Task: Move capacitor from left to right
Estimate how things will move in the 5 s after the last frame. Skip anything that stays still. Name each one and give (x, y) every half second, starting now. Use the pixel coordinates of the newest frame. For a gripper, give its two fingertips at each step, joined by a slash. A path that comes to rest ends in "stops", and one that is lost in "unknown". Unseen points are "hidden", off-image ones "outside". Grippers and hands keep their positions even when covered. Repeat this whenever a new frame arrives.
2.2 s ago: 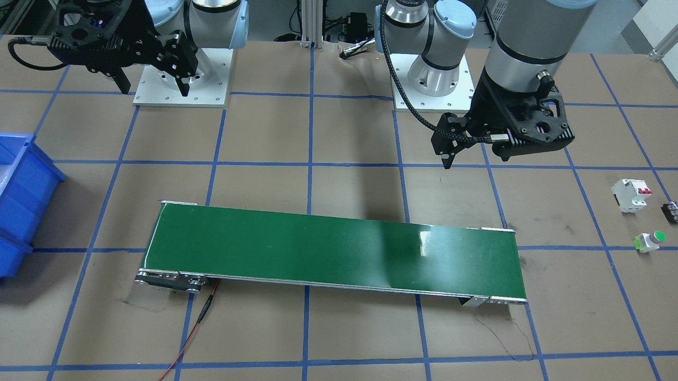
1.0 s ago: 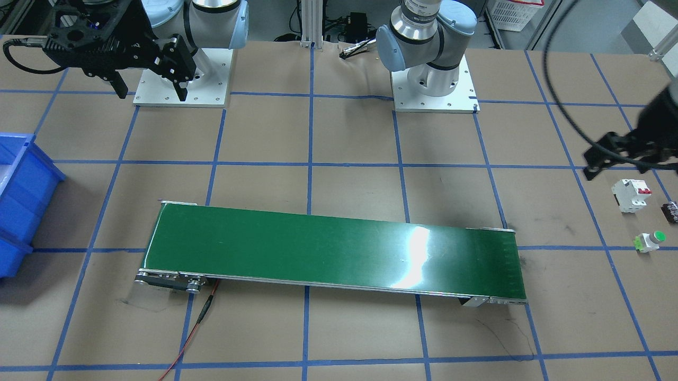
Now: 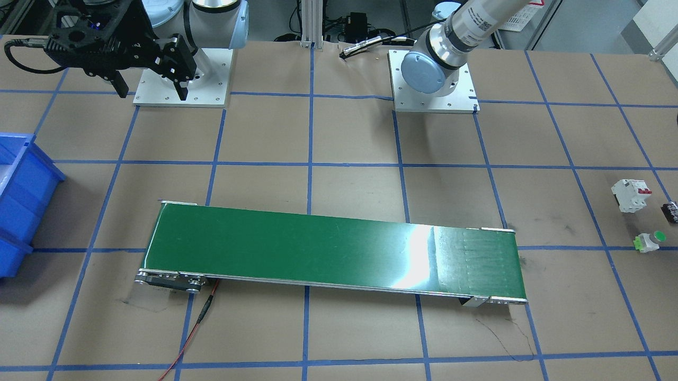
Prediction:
robot's left gripper: outside outside outside/(670, 215) outside/(666, 220) outside/(663, 219) outside/(664, 220) outside/(671, 218) outside outside (612, 230)/(594, 231) (535, 261)/(519, 261)

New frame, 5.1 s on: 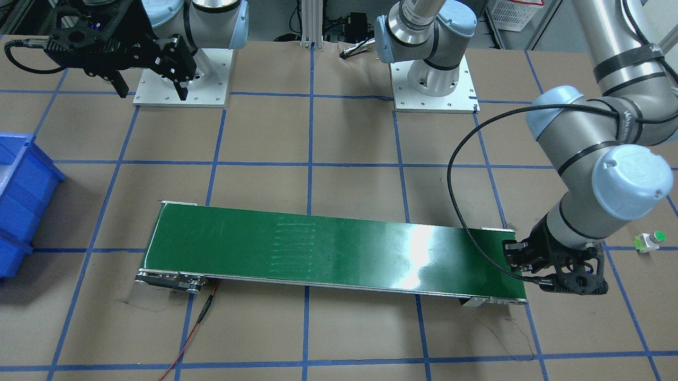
small dark cylindrical capacitor: hidden hidden hidden (481, 257) (461, 256) (441, 255) (422, 254) (403, 252) (384, 250) (365, 249) (345, 247)
robot's left gripper: (531, 268)/(514, 267) (510, 275)/(494, 273) (500, 271)/(485, 270) (502, 271)/(469, 270) (481, 241)/(439, 243) (479, 192)/(430, 197) (476, 164)/(425, 168) (479, 164)/(425, 168) (482, 162)/(428, 166) (492, 162)/(437, 168) (493, 163)/(438, 169)
robot's right gripper: (184, 98)/(129, 96) (184, 98)/(129, 96) (184, 98)/(129, 96) (184, 98)/(129, 96) (183, 99)/(129, 97) (182, 147)/(130, 145) (188, 203)/(140, 201) (195, 225)/(148, 224) (206, 225)/(161, 225) stops

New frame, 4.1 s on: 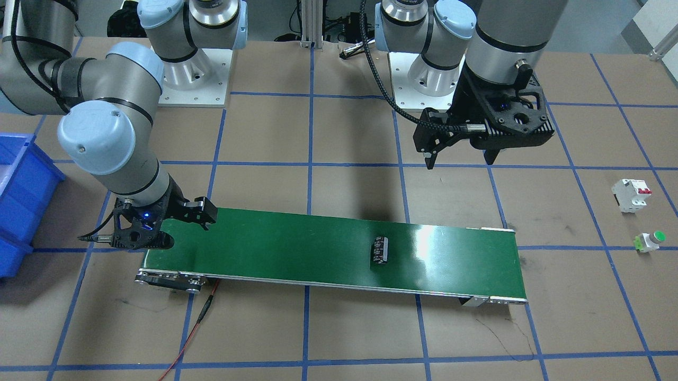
small dark cylindrical capacitor: (380, 250) (361, 248) (341, 247) (322, 245) (302, 244) (283, 242) (263, 241) (244, 239) (225, 238) (207, 237) (195, 236)
robot's left gripper: (484, 163)/(430, 167) (492, 162)/(438, 168) (493, 163)/(438, 169) (493, 162)/(438, 168) (492, 160)/(437, 165) (493, 156)/(438, 162) (495, 152)/(439, 158) stops
robot's right gripper: (207, 225)/(162, 225) (205, 225)/(160, 224) (208, 225)/(163, 225) (208, 227)/(164, 226) (221, 231)/(178, 232) (231, 232)/(192, 238) (231, 233)/(192, 238) (230, 233)/(191, 238) (229, 235)/(190, 239) (219, 238)/(190, 240) (193, 242)/(178, 242)

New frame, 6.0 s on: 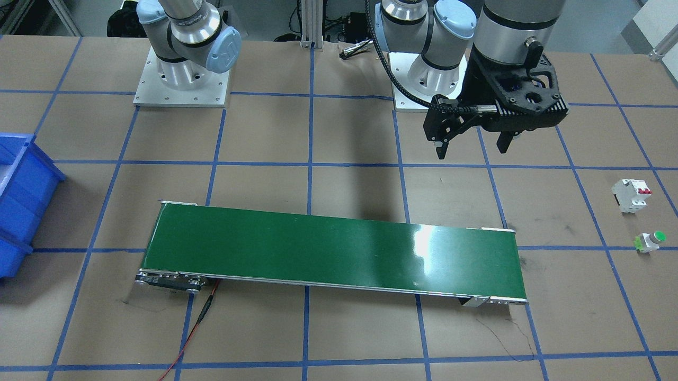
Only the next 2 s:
robot's right gripper: outside outside outside (37, 150)/outside (146, 118)/(87, 123)

